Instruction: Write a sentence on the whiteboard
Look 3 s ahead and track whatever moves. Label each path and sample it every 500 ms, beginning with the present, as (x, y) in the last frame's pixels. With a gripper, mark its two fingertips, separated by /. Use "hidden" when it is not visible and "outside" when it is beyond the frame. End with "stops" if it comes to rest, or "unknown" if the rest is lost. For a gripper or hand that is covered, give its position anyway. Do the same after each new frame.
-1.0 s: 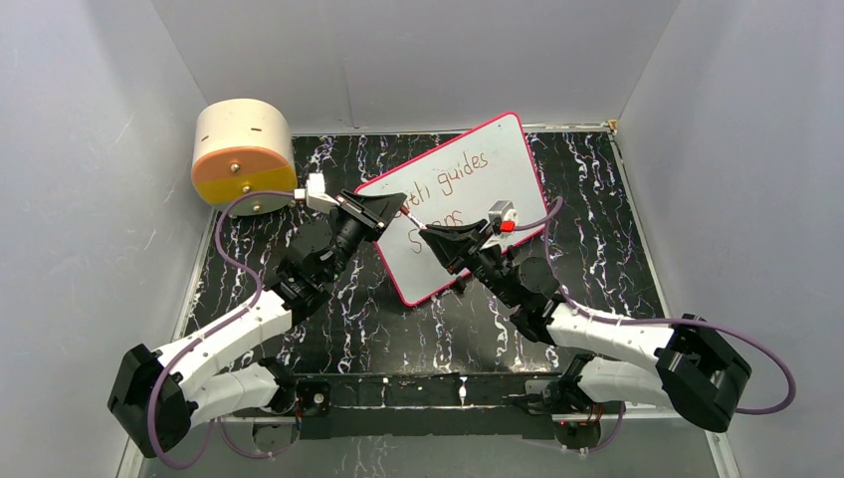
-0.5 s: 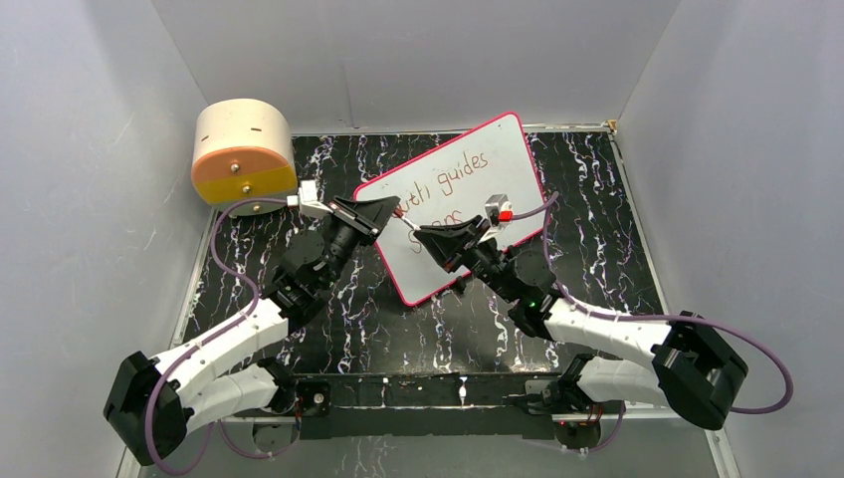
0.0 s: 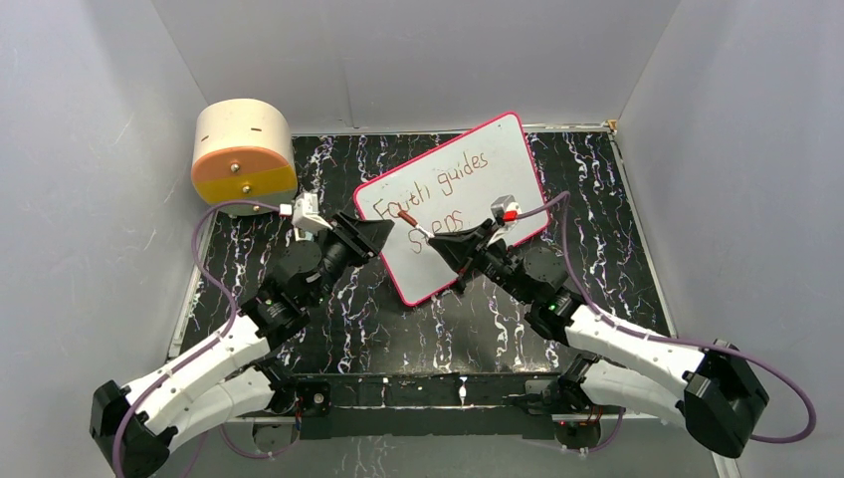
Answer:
white marker with red-brown cap: (425, 230) (439, 272) (453, 315) (453, 328) stops
robot's left gripper: (380, 224)/(390, 219) (317, 224)/(350, 217) (289, 228)/(328, 224) (270, 232)/(311, 226) (263, 234)/(305, 227) (239, 243)/(282, 235) (225, 254)/(265, 243)
robot's right gripper: (430, 237)/(432, 235) (440, 282)/(442, 281) (452, 319)/(453, 318) (458, 323)/(464, 320) (461, 301)/(492, 290) (513, 242)/(555, 239) (556, 243)/(599, 246)

